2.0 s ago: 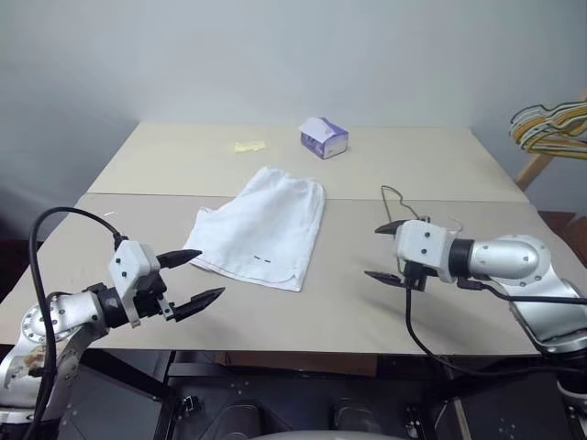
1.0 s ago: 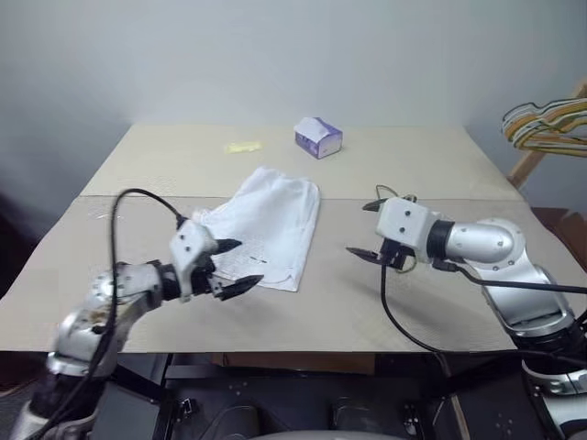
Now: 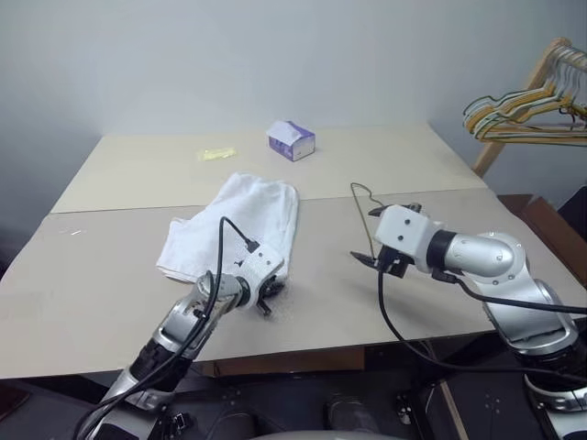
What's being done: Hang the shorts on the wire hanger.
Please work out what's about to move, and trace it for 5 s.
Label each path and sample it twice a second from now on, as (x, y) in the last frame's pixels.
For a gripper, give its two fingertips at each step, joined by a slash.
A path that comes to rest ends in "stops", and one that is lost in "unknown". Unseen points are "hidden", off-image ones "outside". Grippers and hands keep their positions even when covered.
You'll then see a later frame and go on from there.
white shorts: (235, 233) (231, 232) (231, 241) (226, 244) (230, 244) (252, 257) (263, 266) (261, 249) (259, 232) (253, 246) (254, 262)
green wire hanger: (382, 223) (383, 223) (387, 223) (388, 223) (393, 224) (394, 225) (393, 224) (388, 221) (384, 219) (397, 223) (397, 223)
left gripper: (280, 281)/(284, 285) (254, 277)/(258, 281) (215, 292)/(222, 298) (197, 293)/(205, 300) (194, 297)/(201, 304) (190, 308)/(197, 314) (181, 321)/(187, 328) (175, 307)/(181, 313) (168, 293)/(174, 298) (158, 325)/(162, 333) (166, 329)/(161, 357)
right gripper: (368, 214)/(350, 252) (357, 217)/(343, 254) (322, 220)/(323, 248) (301, 219)/(301, 242) (310, 226)/(309, 234) (347, 261)/(348, 266) (365, 290)/(366, 296) (352, 274)/(354, 279) (339, 257)/(341, 262) (334, 280)/(337, 285) (347, 292)/(355, 306)

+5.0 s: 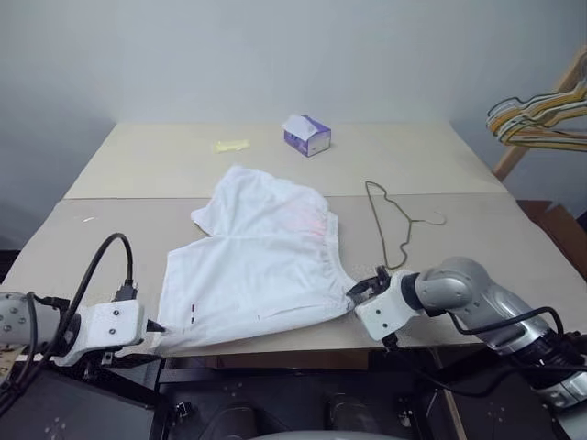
white shorts: (254, 262) (253, 268) (249, 270) (243, 272) (244, 273) stops
green wire hanger: (397, 223) (392, 222) (386, 221) (379, 220) (365, 195) (352, 170) (319, 158) (283, 162) (279, 162) (262, 153) (234, 130)
left gripper: (166, 329)/(161, 357) (182, 256)/(188, 309) (213, 246)/(223, 296) (232, 240)/(244, 290) (248, 216)/(257, 246) (265, 192)/(270, 202) (268, 164)/(271, 166) (263, 152)/(267, 154) (261, 156)/(263, 158) (244, 147)/(247, 150) (206, 131)/(210, 135)
right gripper: (347, 292)/(355, 306) (381, 217)/(363, 249) (369, 226)/(353, 244) (363, 231)/(352, 244) (362, 220)/(356, 229) (360, 209)/(360, 214) (342, 210)/(343, 215) (316, 216)/(314, 220) (318, 212)/(312, 221) (328, 204)/(312, 232) (329, 230)/(326, 248)

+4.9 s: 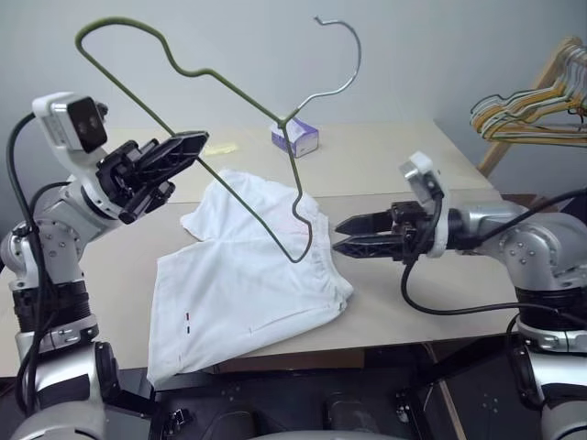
green wire hanger: (233, 131) (238, 128) (243, 130) (277, 151) (350, 198) (366, 219) (368, 234) (364, 243) (350, 236) (335, 216) (304, 209)
left gripper: (205, 132)/(209, 136) (208, 129)/(212, 132) (211, 130)/(215, 133) (222, 159)/(227, 171) (230, 216)/(240, 245) (234, 236)/(245, 270) (237, 246)/(248, 282) (242, 255)/(252, 292) (244, 256)/(254, 293) (246, 256)/(256, 293) (223, 185)/(234, 230)
right gripper: (335, 228)/(332, 247) (304, 236)/(302, 255) (289, 241)/(288, 251) (310, 250)/(308, 253) (367, 267)/(365, 271) (384, 280)/(382, 283) (391, 291)/(389, 295) (391, 296)/(389, 300) (376, 284)/(374, 288) (361, 265)/(360, 268) (345, 247)/(343, 251)

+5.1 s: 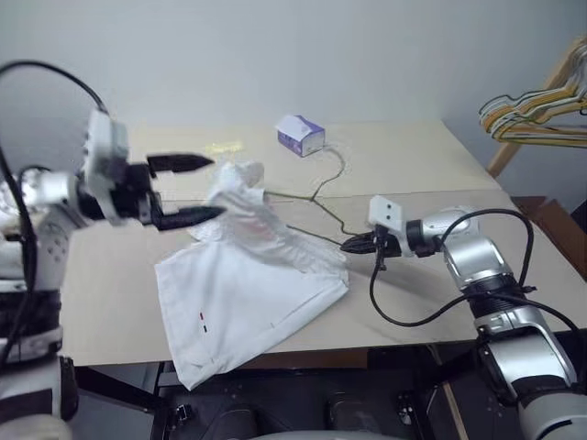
white shorts: (244, 277) (240, 283) (236, 285) (232, 285) (230, 284) (225, 286) (227, 284) (254, 280) (261, 280) stops
green wire hanger: (295, 210) (278, 226) (271, 225) (266, 216) (261, 206) (258, 199) (260, 197) (260, 204) stops
left gripper: (216, 161)/(227, 209) (218, 189)/(220, 231) (231, 213)/(230, 238) (224, 210)/(228, 225) (218, 205)/(223, 214) (216, 200)/(220, 207) (216, 198)/(221, 205) (211, 205)/(216, 212) (210, 206)/(216, 214) (212, 209)/(218, 217) (211, 211)/(217, 219)
right gripper: (341, 245)/(339, 248) (331, 247)/(329, 250) (327, 247)/(326, 251) (339, 224)/(332, 239) (355, 196)/(342, 224) (330, 237)/(317, 255) (318, 256)/(316, 260) (340, 231)/(338, 235) (346, 231)/(344, 234) (348, 232)/(346, 236) (350, 228)/(348, 231)

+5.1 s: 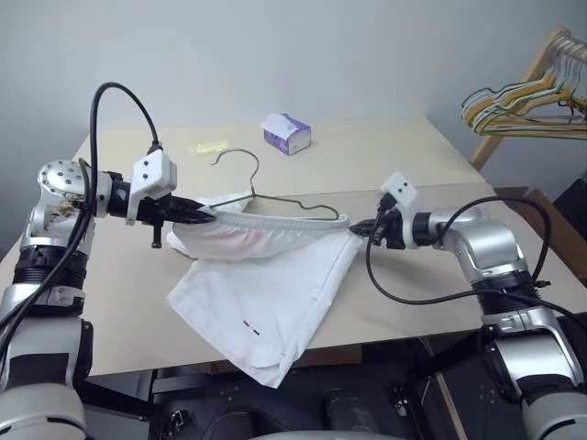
white shorts: (264, 280) (268, 278) (271, 270) (276, 257) (281, 261) (285, 265) (288, 265) (305, 257) (375, 238) (472, 225) (487, 228)
green wire hanger: (259, 208) (257, 212) (256, 208) (263, 193) (267, 197) (271, 200) (277, 198) (319, 182) (438, 170) hidden hidden
left gripper: (211, 212)/(216, 219) (209, 215)/(214, 222) (209, 208)/(214, 215) (220, 193)/(226, 201) (220, 193)/(228, 203) (220, 193)/(230, 205) (217, 172)/(228, 195) (200, 117)/(223, 162) (224, 130)/(245, 174) (236, 134)/(256, 181) (239, 138)/(259, 185)
right gripper: (350, 226)/(349, 230) (352, 218)/(351, 222) (344, 200)/(342, 203) (323, 182)/(320, 187) (325, 186)/(317, 200) (328, 190)/(314, 213) (325, 206)/(320, 212) (357, 205)/(354, 209) (444, 199)/(441, 204) (561, 186)/(559, 191) outside

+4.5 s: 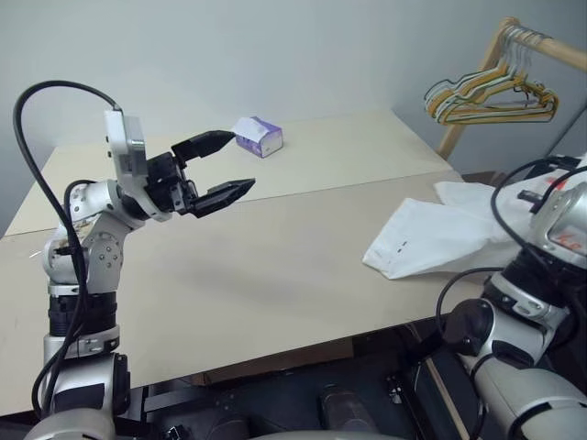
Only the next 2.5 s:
white shorts: (472, 225) (487, 228) (502, 232) stops
left gripper: (236, 134)/(256, 181) (239, 138)/(259, 185) (243, 143)/(262, 190) (243, 144)/(262, 191) (243, 145)/(261, 192) (227, 148)/(249, 191)
right gripper: (561, 186)/(559, 191) outside outside outside outside (564, 82)/(526, 96)

